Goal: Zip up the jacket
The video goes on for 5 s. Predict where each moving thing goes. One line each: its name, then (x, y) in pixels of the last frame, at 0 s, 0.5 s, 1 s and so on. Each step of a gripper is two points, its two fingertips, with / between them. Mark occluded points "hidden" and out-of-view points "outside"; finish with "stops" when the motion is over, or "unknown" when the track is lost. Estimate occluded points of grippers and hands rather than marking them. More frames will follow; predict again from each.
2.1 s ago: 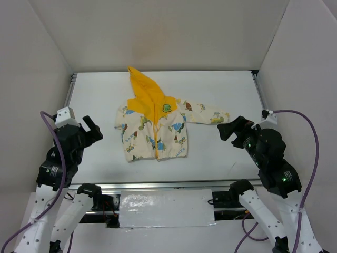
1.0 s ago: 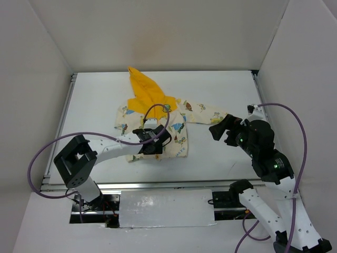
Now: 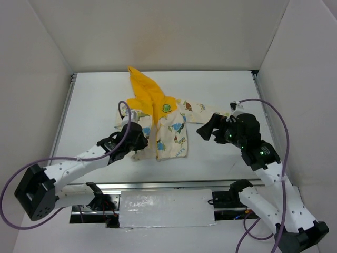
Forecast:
cream patterned jacket with yellow hood: (161, 120) (163, 122) (164, 123) (164, 124) (164, 124) (164, 124) (165, 124) stops
robot's left gripper: (147, 141)/(147, 141) (152, 143)/(152, 143) (151, 142)/(151, 142) (150, 147)/(155, 146) (152, 147)/(158, 146) (156, 146)/(159, 146) (158, 146)/(158, 146) (158, 147)/(158, 147) (159, 149)/(159, 149) (158, 148)/(160, 148) (156, 148)/(160, 147)
robot's right gripper: (197, 130)/(212, 132) (157, 138)/(164, 139) (150, 134)/(150, 134) (152, 134)/(152, 134) (154, 134)/(154, 134) (154, 132)/(154, 132) (154, 138)/(158, 139) (152, 140)/(156, 141) (154, 144)/(157, 144) (157, 145)/(157, 145) (159, 143)/(159, 143)

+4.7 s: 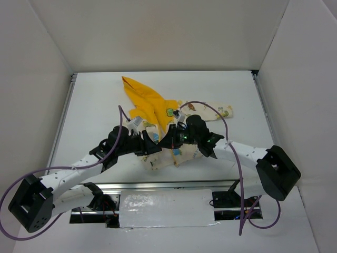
robot's left gripper: (156, 149)/(161, 148) (157, 148)/(160, 148) (159, 151)/(160, 151) (159, 151)/(159, 151) (153, 151)/(153, 151) stops
robot's right gripper: (158, 145)/(158, 145) (160, 144)/(160, 144) (160, 145)/(160, 145) (158, 145)/(163, 144) (171, 150)/(177, 149) (176, 160)/(181, 158) (176, 161)/(181, 159) (176, 162)/(179, 161) (176, 160)/(176, 160) (170, 161)/(176, 159) (169, 161)/(177, 158)

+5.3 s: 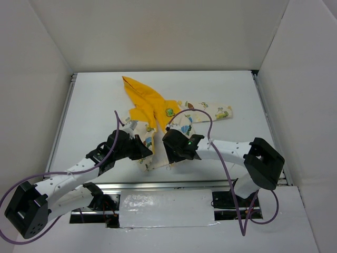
robot's right gripper: (170, 160)/(178, 157) (173, 162)/(180, 160) (173, 163)/(179, 160) (171, 161)/(178, 159) (171, 159)/(173, 158) (169, 155)/(169, 155) (166, 152)/(166, 152) (166, 161)/(172, 159) (162, 161)/(169, 158) (164, 161)/(170, 159) (165, 162)/(170, 160)

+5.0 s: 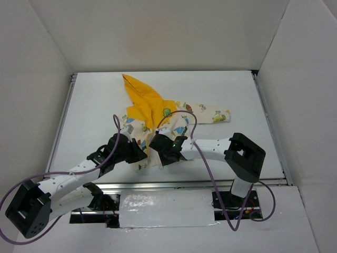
robot's left gripper: (146, 155)/(146, 155) (146, 155)/(146, 155) (147, 155)/(147, 155) (148, 152)/(148, 152) (148, 147)/(148, 147) (150, 142)/(150, 142) (151, 143)/(151, 143) (152, 145)/(152, 145) (152, 146)/(152, 146) (152, 147)/(152, 147) (154, 148)/(154, 148)
robot's right gripper: (165, 162)/(170, 160) (168, 160)/(168, 160) (160, 156)/(160, 156) (165, 149)/(165, 149) (164, 144)/(164, 144) (163, 147)/(163, 147) (162, 149)/(162, 149) (162, 149)/(162, 149) (162, 149)/(162, 149) (162, 148)/(162, 148) (163, 146)/(163, 146)

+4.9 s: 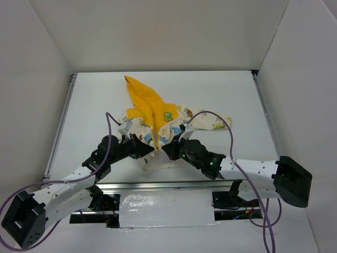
robot's left gripper: (154, 148)/(154, 148) (155, 151)/(155, 151) (156, 155)/(156, 155) (157, 156)/(157, 156) (157, 156)/(157, 156) (158, 157)/(158, 157) (159, 156)/(159, 156) (158, 156)/(158, 156) (159, 156)/(159, 156) (160, 156)/(160, 156) (162, 157)/(162, 157)
robot's right gripper: (163, 146)/(163, 146) (163, 146)/(163, 146) (160, 150)/(163, 148) (156, 147)/(166, 143) (160, 167)/(167, 164) (157, 166)/(164, 163) (158, 164)/(162, 162) (160, 162)/(160, 162) (161, 161)/(161, 161) (162, 157)/(162, 157) (161, 153)/(161, 153)

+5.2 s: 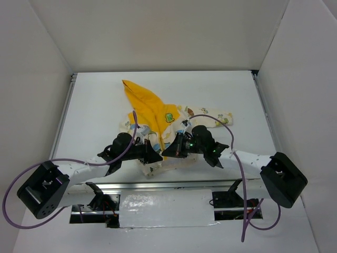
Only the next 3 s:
cream patterned jacket with yellow hood: (164, 132) (166, 130) (177, 130) (182, 131) stops
robot's left gripper: (162, 158)/(162, 158) (165, 162)/(165, 162) (161, 158)/(161, 158) (151, 159)/(161, 160) (111, 120)/(127, 112) (64, 127)/(82, 115) (57, 140)/(75, 128)
robot's right gripper: (162, 153)/(162, 153) (158, 117)/(158, 117) (179, 98)/(179, 98) (201, 54)/(204, 59) (189, 78)/(204, 82) (230, 125)/(248, 127) (243, 135)/(263, 138)

